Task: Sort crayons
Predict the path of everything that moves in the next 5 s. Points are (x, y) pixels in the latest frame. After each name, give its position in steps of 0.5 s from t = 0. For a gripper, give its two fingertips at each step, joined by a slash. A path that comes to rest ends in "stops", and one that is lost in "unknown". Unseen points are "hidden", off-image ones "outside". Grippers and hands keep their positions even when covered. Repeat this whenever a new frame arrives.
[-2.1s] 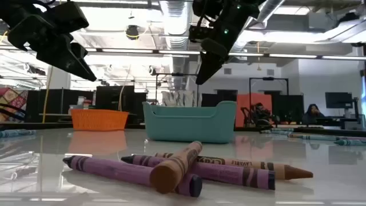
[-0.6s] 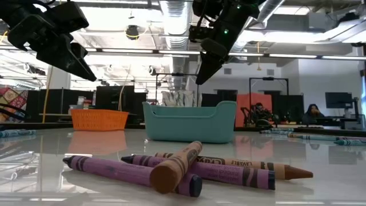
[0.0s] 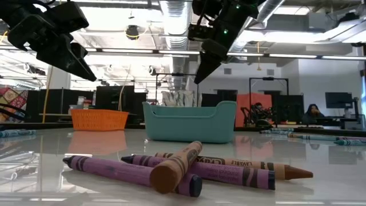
right gripper: (197, 84)/(194, 82) (185, 76)/(181, 74) (228, 90)/(225, 89) (269, 97)/(266, 96) (281, 112)/(278, 110) (281, 122)/(276, 119) (281, 125)/(276, 122) (282, 128)/(277, 125) (282, 130)/(279, 128) stops

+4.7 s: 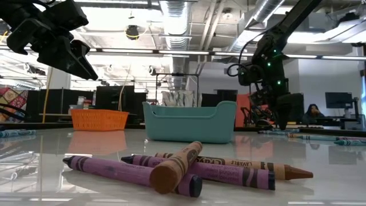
light blue crayon: (286, 130) (282, 130) (279, 128) (255, 106) (197, 62) (176, 80) (183, 95) hidden hidden hidden hidden
left gripper: (88, 80)/(97, 79) (89, 80)/(97, 79) (89, 80)/(97, 79) (89, 80)/(97, 80) (89, 80)/(97, 80) (69, 84)/(82, 86) (21, 91)/(26, 83) (0, 100)/(0, 89) (0, 113)/(5, 109) (0, 126)/(6, 124) (2, 132)/(5, 130)
right gripper: (283, 130)/(280, 129) (278, 130)/(276, 129) (278, 129)/(275, 127) (253, 105)/(251, 104) (196, 60)/(193, 57) (175, 79)/(172, 76) (184, 97)/(181, 94) (189, 102)/(185, 99) stops

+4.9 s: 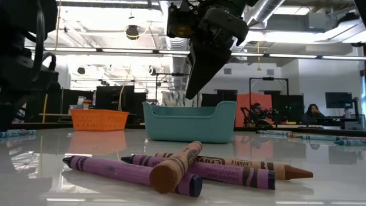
reddish purple crayon: hidden hidden (7, 107) (34, 99) (85, 88) (94, 93) (98, 96) hidden hidden hidden hidden
turquoise crayon: (17, 133) (47, 132) (77, 132) (107, 132) (126, 132) (133, 132) (122, 132) (121, 132) (127, 132) (124, 132) (121, 132)
teal crayon: (6, 134) (15, 134) (27, 134) (47, 134) (43, 134) stops
left gripper: (0, 134)/(2, 132) (8, 124)/(14, 122) (21, 113)/(30, 111) (56, 95)/(62, 93) (100, 83)/(103, 82) (106, 87)/(109, 86) (110, 91)/(114, 89) (115, 93)/(120, 92) (119, 94)/(127, 93) (115, 115)/(129, 113) (119, 124)/(130, 121)
right gripper: (190, 100)/(186, 97) (191, 100)/(187, 97) (190, 100)/(186, 97) (178, 102)/(174, 99) (157, 117)/(154, 112) (143, 133)/(139, 129) (132, 121)/(128, 117) (152, 87)/(148, 84) (189, 61)/(187, 58) (225, 76)/(222, 72) (243, 69)/(240, 67)

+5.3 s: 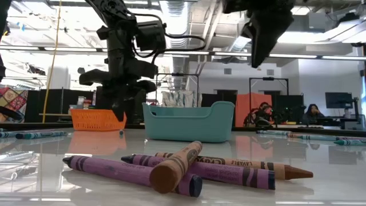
turquoise crayon: (121, 132) (121, 132) (119, 132) (114, 132) (149, 81) (189, 51) (185, 97) hidden hidden hidden hidden
left gripper: (120, 122)/(132, 120) (118, 125)/(130, 123) (115, 134)/(125, 134) (116, 134)/(122, 133) (151, 80)/(155, 77) (189, 48)/(193, 46) (188, 95)/(193, 93) (185, 109)/(192, 107) (173, 88)/(181, 87) (149, 29)/(154, 27) outside
right gripper: (255, 68)/(252, 65) (262, 63)/(258, 60) (259, 63)/(256, 60) (262, 63)/(259, 60) (288, 51)/(284, 48) (319, 38)/(314, 35) (329, 36)/(324, 33) (330, 35)/(326, 33) (325, 40)/(320, 37) (315, 50)/(308, 48) (355, 106)/(342, 103)

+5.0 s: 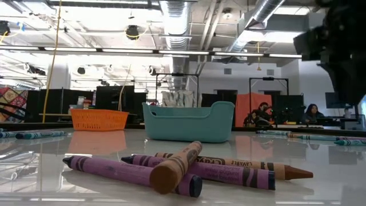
teal crayon: (357, 142) (357, 142) (357, 142) (352, 142) (345, 142) (323, 126) (292, 92) (210, 35) (176, 69) (179, 87) (183, 96)
left gripper: outside (61, 11)/(86, 23) (58, 18)/(83, 28) (58, 19)/(83, 28) (58, 24)/(82, 32) (56, 30)/(79, 37) (50, 37)/(74, 43) (34, 45)/(58, 50) (8, 19)/(39, 30) (8, 19)/(47, 35) (0, 92)/(42, 97)
right gripper: (355, 106)/(342, 103) (363, 138)/(347, 133) (365, 146)/(351, 140) (360, 146)/(350, 141) (350, 146)/(343, 142) (327, 130)/(321, 125) (293, 93)/(287, 88) (212, 37)/(207, 32) (176, 70)/(171, 66) (178, 89)/(173, 85) (181, 97)/(177, 94)

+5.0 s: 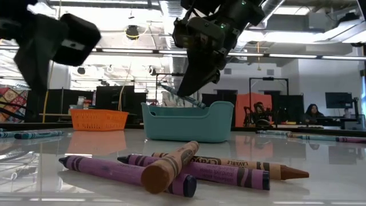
purple crayon: (128, 175) (128, 175) (128, 175) (129, 176) (139, 175) (94, 148) (87, 93) (100, 59) (94, 77) (100, 99) hidden
brown crayon: (170, 167) (170, 167) (170, 167) (168, 170) (171, 169) (153, 172) (134, 197) hidden (137, 194) (145, 184) (146, 182)
left gripper: (0, 92)/(42, 97) (0, 117)/(41, 117) (38, 118)/(100, 117) (54, 166)/(110, 151) (86, 178)/(111, 163) (57, 148)/(76, 140) (63, 93)/(76, 89) (88, 61)/(94, 58) (89, 79)/(93, 77) (94, 98)/(98, 97) (97, 106)/(107, 105)
right gripper: (181, 97)/(177, 94) (187, 101)/(180, 95) (194, 100)/(188, 92) outside outside outside outside outside (306, 25)/(301, 22) (324, 24)/(319, 20) (317, 41)/(313, 38)

